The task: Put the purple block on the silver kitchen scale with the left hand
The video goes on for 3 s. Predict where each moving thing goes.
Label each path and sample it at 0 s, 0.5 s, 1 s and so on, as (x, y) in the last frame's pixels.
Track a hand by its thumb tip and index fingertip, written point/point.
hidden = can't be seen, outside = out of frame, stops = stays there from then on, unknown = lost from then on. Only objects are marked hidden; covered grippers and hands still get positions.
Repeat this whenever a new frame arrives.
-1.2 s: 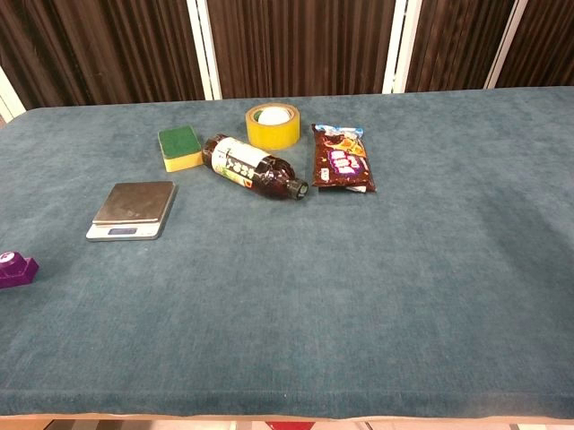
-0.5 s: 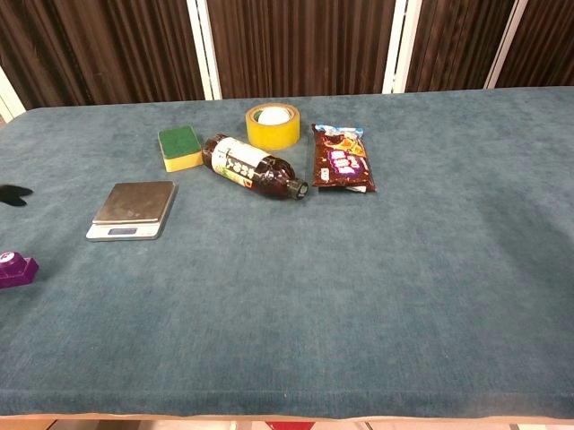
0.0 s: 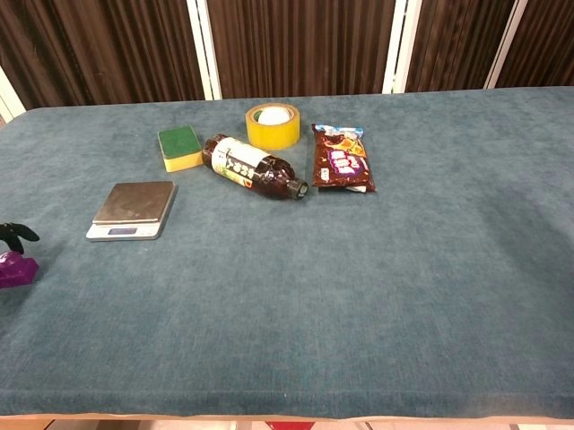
purple block: (12, 271) (17, 250) (55, 201) (115, 179) (132, 191) (140, 193) (140, 193)
left robot hand: (0, 287)/(39, 239) (9, 269)/(25, 234) (49, 218)/(62, 184) (110, 192)/(121, 163) (124, 200)/(138, 166) (84, 192)/(103, 135) (22, 185)/(39, 105)

